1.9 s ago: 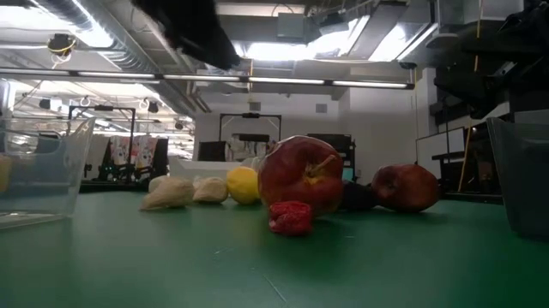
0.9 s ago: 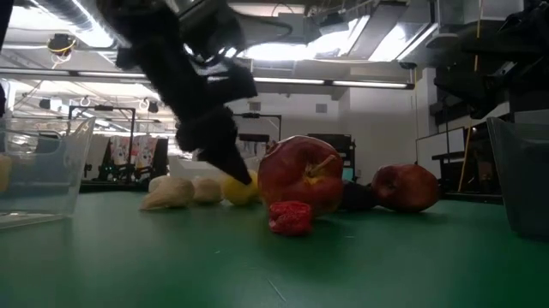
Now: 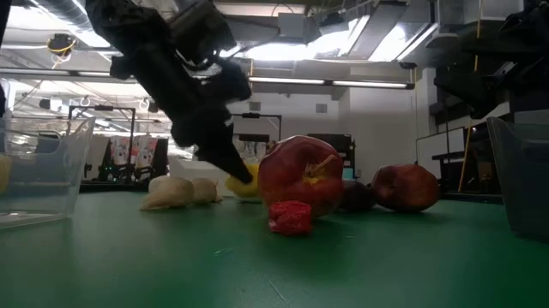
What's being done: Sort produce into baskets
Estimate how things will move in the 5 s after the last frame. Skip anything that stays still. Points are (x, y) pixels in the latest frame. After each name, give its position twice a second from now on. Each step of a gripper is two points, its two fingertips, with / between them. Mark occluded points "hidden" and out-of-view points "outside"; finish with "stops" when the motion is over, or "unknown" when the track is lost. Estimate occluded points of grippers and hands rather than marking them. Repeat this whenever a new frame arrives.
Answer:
yellow lemon: (245, 181) (150, 60) (45, 43) hidden (0, 175) stops
robot's left gripper: (246, 177)/(248, 181) (205, 90)/(195, 70) outside outside outside (187, 42)/outside (273, 94)/(270, 86) (309, 112)/(308, 101) (314, 105)/(318, 88) (334, 81)/(336, 61) (321, 92)/(317, 72)

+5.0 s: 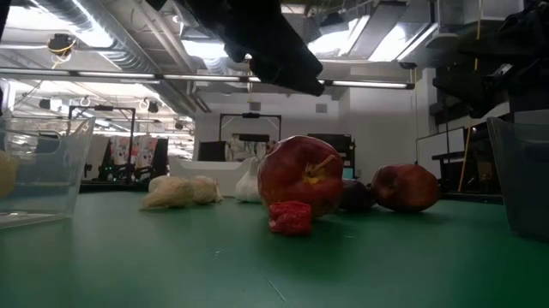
red and yellow apple: (301, 176) (287, 176) (277, 177) (264, 177) (250, 177) (250, 177) (196, 176) (198, 176) (200, 176) (199, 175) (206, 167)
robot's left gripper: (321, 92)/(317, 72) (324, 164)/(315, 155) (318, 186)/(308, 184) (321, 180)/(316, 177) (323, 134)/(320, 129) (308, 128)/(303, 123) (275, 139)/(269, 124) (203, 126)/(202, 110) (221, 156)/(216, 142) (218, 179)/(209, 167) (238, 155)/(233, 140)

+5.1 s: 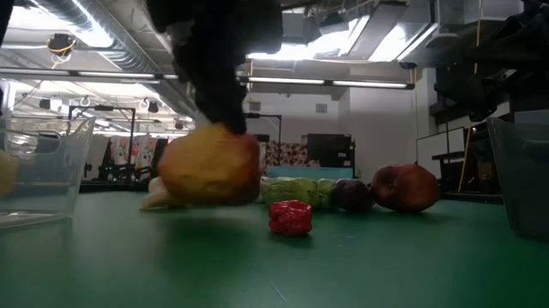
red and yellow apple: (209, 165) (233, 173) (245, 177) (245, 178) (245, 178) (245, 178) (244, 178) (239, 177) (235, 159) (229, 114) (215, 120)
green chayote: (298, 193) (310, 193) (318, 194) stops
dark purple plum: (353, 195) (362, 196) stops
robot's left gripper: (242, 147)/(239, 131) (245, 107)/(248, 95) (245, 98)/(248, 91) (255, 136)/(256, 133) (256, 139)/(259, 138) (259, 139)/(258, 135) (255, 142)/(245, 134) (247, 197)/(223, 203) (246, 191)/(229, 194) (238, 130)/(239, 128) (209, 132)/(226, 132)

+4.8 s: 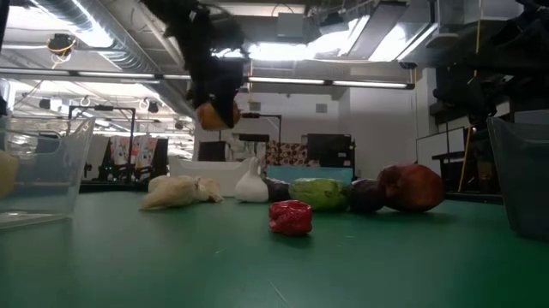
red and yellow apple: (218, 113) (209, 136) (207, 152) (205, 164) (211, 172) (217, 174) stops
dark red apple: (411, 188) (411, 188) (411, 188) (411, 188) (411, 188) (411, 188) (411, 188) (405, 188) (385, 165) (337, 132) (272, 110)
robot's left gripper: (219, 129)/(232, 129) (203, 145)/(221, 146) (206, 165)/(223, 167) (210, 165)/(226, 169) (216, 126)/(231, 125) (231, 103)/(241, 85) (242, 106)/(249, 85) (233, 120)/(240, 101) (232, 121)/(240, 101) (218, 115)/(223, 101) (197, 122)/(198, 113)
robot's right gripper: (467, 61)/(440, 93) (467, 61)/(440, 93) (467, 61)/(439, 93) (467, 61)/(439, 93) (445, 65)/(432, 91) (429, 92)/(418, 108) (418, 136)/(404, 141) (416, 188)/(403, 181) (392, 169)/(387, 169) (334, 99)/(339, 103) (270, 102)/(281, 106)

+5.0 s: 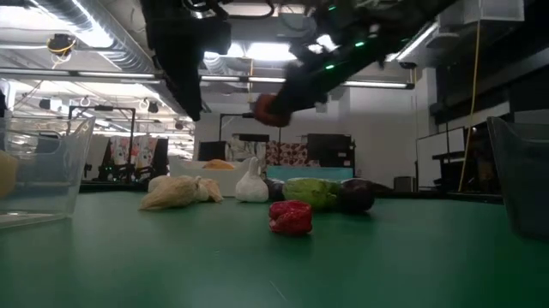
dark red apple: (272, 110) (256, 124) (243, 134) hidden hidden hidden hidden hidden hidden hidden hidden
small pale garlic bulb: (165, 187) (165, 187) (165, 187) (165, 187) (165, 187) (167, 187) (169, 187) (233, 135) (273, 128) (296, 145) hidden
robot's left gripper: (197, 122)/(198, 113) (179, 135)/(175, 131) (181, 135)/(179, 132) (164, 156)/(154, 164) (179, 170)/(167, 175) (173, 188)/(160, 194) (168, 190)/(160, 193) (206, 150)/(205, 150) (277, 115)/(282, 115) (293, 145)/(300, 146) (279, 131)/(284, 128)
robot's right gripper: (270, 102)/(281, 106) (238, 127)/(251, 129) (237, 127)/(252, 129) (269, 111)/(278, 114) (332, 36)/(330, 51) (391, 12)/(378, 37) (431, 14)/(410, 40) (481, 5)/(455, 34) (488, 49)/(467, 64) (488, 54)/(471, 68) (488, 52)/(470, 68)

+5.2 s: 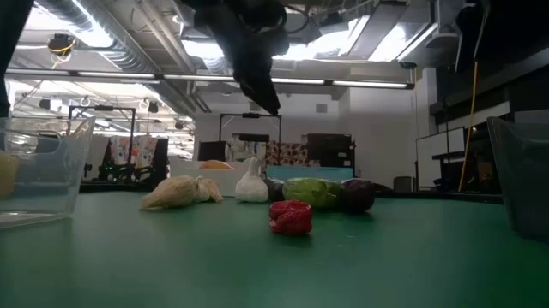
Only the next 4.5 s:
white garlic bulb with long stem: (251, 185) (251, 185) (251, 185) (251, 185) (253, 185) (266, 157) (280, 129) (287, 141) hidden hidden
robot's left gripper: (277, 116)/(278, 110) (275, 142)/(280, 144) (256, 165)/(262, 171) (256, 167)/(259, 170) (257, 170)/(258, 170) (284, 134)/(285, 134) (279, 118)/(279, 118) (284, 130)/(285, 130) (284, 129)/(291, 127) (273, 68)/(276, 59)
robot's right gripper: (485, 51)/(468, 67) (483, 48)/(466, 66) (474, 42)/(459, 63) (471, 40)/(458, 63) (470, 40)/(458, 63) (470, 41)/(458, 63) (467, 42)/(455, 62) (465, 42)/(454, 62) (465, 42)/(454, 62) outside/(448, 1)

